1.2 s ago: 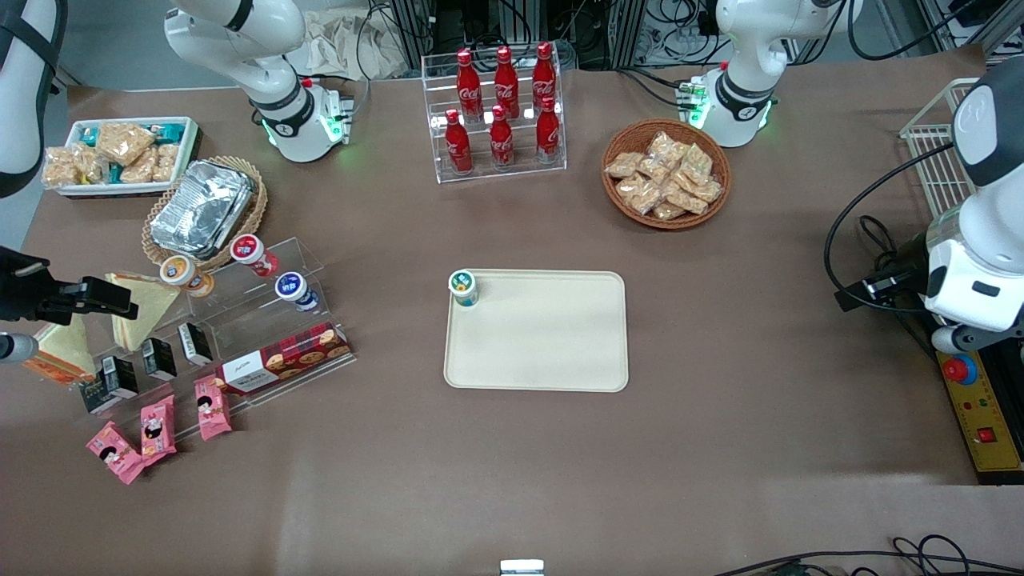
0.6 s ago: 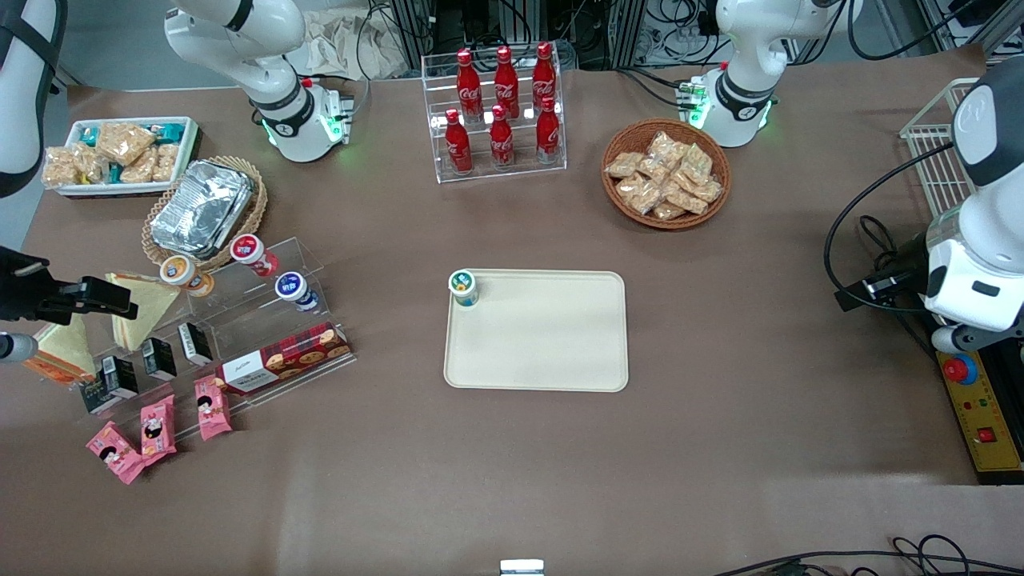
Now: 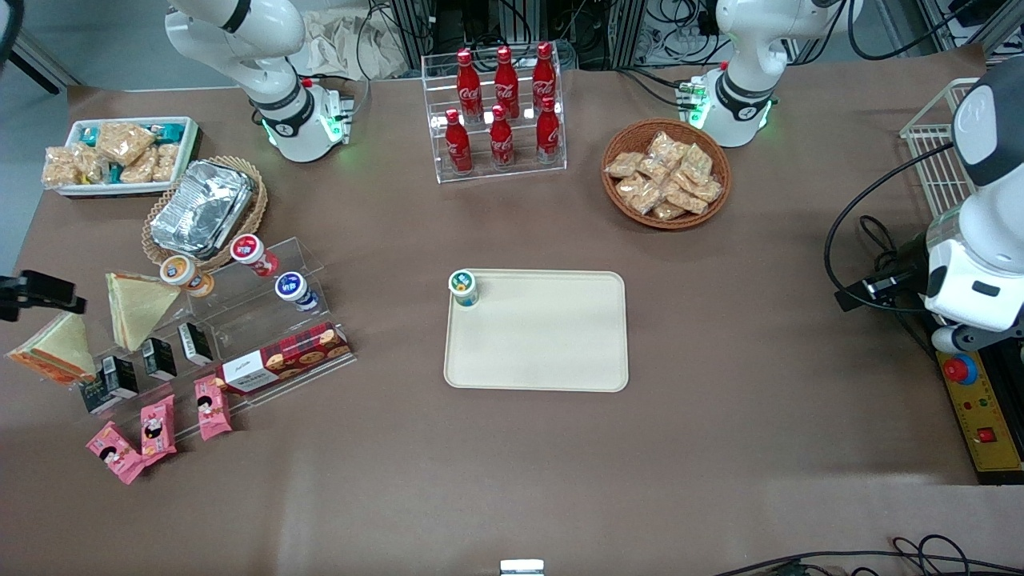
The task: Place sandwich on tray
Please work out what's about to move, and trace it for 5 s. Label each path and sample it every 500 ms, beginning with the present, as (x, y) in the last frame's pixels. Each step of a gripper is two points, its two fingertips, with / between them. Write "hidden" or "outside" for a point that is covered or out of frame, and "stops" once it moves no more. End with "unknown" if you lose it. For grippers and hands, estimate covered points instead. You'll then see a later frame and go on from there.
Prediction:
wrapped triangular sandwich: (56, 350) (56, 350) (56, 350) (56, 350) (56, 350) (56, 350) (56, 350) (50, 353) (45, 355) (76, 356) (243, 353)
gripper: (22, 314)/(82, 307) outside/(13, 301) outside/(27, 330) outside/(34, 342) (7, 359)/(57, 338) (22, 361)/(69, 337) (33, 359)/(74, 338) (47, 357)/(66, 346) (19, 359)/(33, 351) (53, 359)/(70, 346) (232, 351)/(243, 335)

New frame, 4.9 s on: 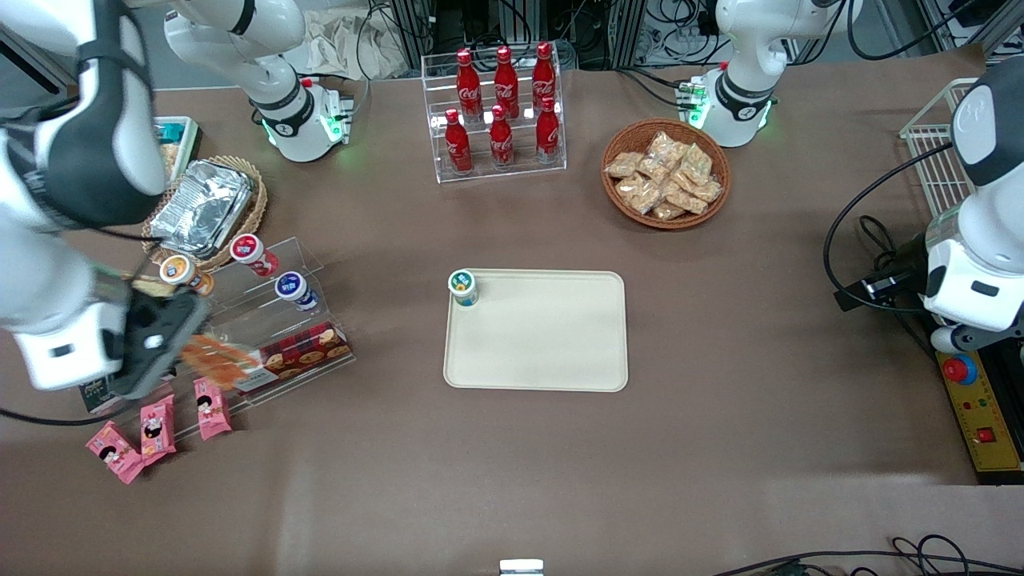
wrapped triangular sandwich: (208, 357) (358, 343) (439, 344) (487, 350) (492, 359) (497, 368) stops
gripper: (197, 357)/(208, 342) (335, 338)/(344, 323) (437, 340)/(442, 325) (497, 351)/(499, 337) (503, 367)/(504, 354) (505, 372)/(506, 360) (507, 377)/(508, 351) (496, 393)/(504, 350) (442, 395)/(460, 347) (316, 379)/(351, 332) (198, 364)/(250, 327)

